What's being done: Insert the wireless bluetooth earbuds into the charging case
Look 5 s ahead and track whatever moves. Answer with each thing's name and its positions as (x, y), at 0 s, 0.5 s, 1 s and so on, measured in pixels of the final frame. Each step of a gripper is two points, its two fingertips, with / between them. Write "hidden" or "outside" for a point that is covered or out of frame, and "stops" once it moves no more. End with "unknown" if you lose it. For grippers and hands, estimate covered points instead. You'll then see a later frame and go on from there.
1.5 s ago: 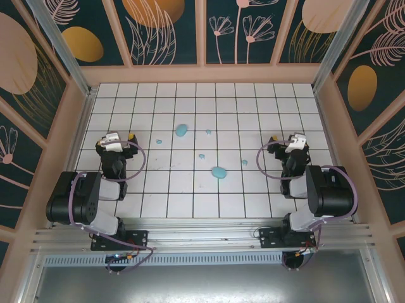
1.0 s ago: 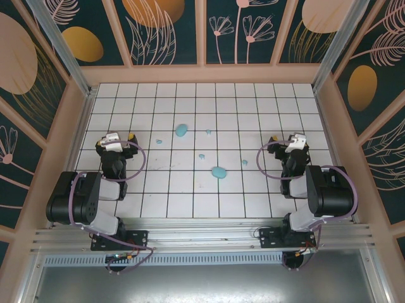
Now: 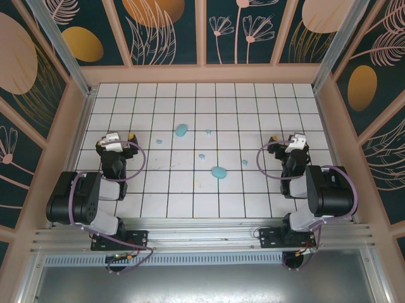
light blue charging case: (219, 172) hidden hidden (219, 172) (219, 171) (216, 164) (209, 154) (208, 155) (209, 155) (209, 153) (209, 151)
robot's left gripper: (106, 138)/(129, 134) (105, 115)/(128, 110) (163, 137)/(181, 140) (168, 152)/(185, 156) (165, 147)/(183, 151) (177, 143)/(187, 156) (190, 145)/(195, 161) (201, 146)/(204, 162) (205, 149)/(206, 164) (206, 155)/(206, 163) (205, 149)/(206, 156)
robot's right gripper: (276, 137)/(298, 141) (256, 118)/(274, 115) (213, 164)/(225, 153) (216, 178)/(227, 164) (220, 178)/(226, 170) (219, 173)/(223, 167) (211, 162)/(213, 155) (213, 161)/(215, 155) (213, 163)/(215, 157) (213, 165)/(215, 157) (218, 157)/(225, 141)

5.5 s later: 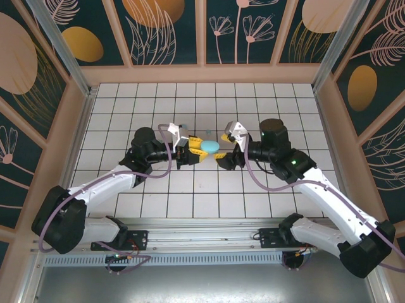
robot's right gripper: (214, 155)/(222, 139) (212, 150)/(220, 135) (211, 145)/(220, 132) (213, 139)/(223, 128) (216, 138)/(226, 128) (211, 151)/(220, 140) (208, 149)/(217, 138) (213, 138)/(223, 130) (211, 139)/(221, 131) stops

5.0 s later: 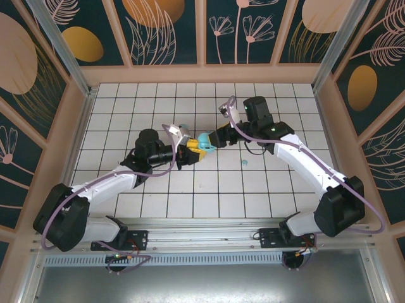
robot's right gripper: (208, 137)/(218, 131) (210, 139)/(219, 132) (210, 135)/(220, 129) (208, 136)/(218, 131) (209, 136)/(219, 130) (207, 153)/(216, 142) (206, 145)/(216, 135) (208, 136)/(220, 128) (207, 139)/(218, 131) (209, 135)/(221, 128) (210, 129)/(222, 125)

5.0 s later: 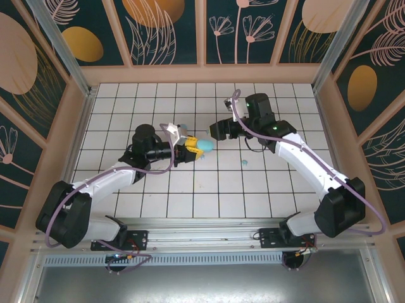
robot's right gripper: (210, 129)/(222, 125) (207, 156)/(217, 143) (204, 147)/(215, 136) (205, 138)/(218, 131) (204, 140)/(215, 133) (203, 140)/(214, 133) (201, 142)/(212, 134) (203, 140)/(214, 131) (235, 122)/(250, 120) (244, 156)/(251, 157) (244, 160)/(251, 160)

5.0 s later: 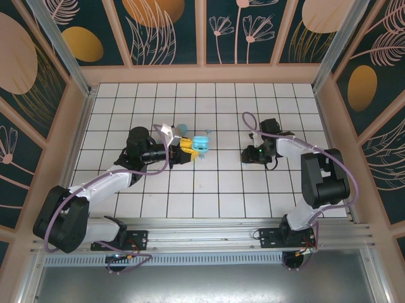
robot's right gripper: (244, 160)/(251, 160) (239, 161)/(246, 161) (238, 164)/(245, 165) (237, 165)/(244, 167) (242, 161)/(248, 163) (241, 162)/(247, 164) (241, 162)/(246, 163) (237, 163)/(241, 163) (237, 158)/(239, 158) (224, 144)/(226, 143) (212, 145)/(214, 144)

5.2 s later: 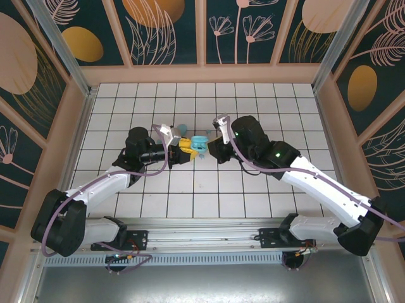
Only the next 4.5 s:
robot's right gripper: (209, 145)/(211, 144) (203, 145)/(205, 143) (202, 145)/(204, 143) (202, 145)/(204, 143) (200, 146)/(205, 142) (200, 145)/(206, 141) (201, 144)/(207, 140) (201, 143)/(208, 139) (204, 138)/(210, 135) (204, 138)/(214, 133)

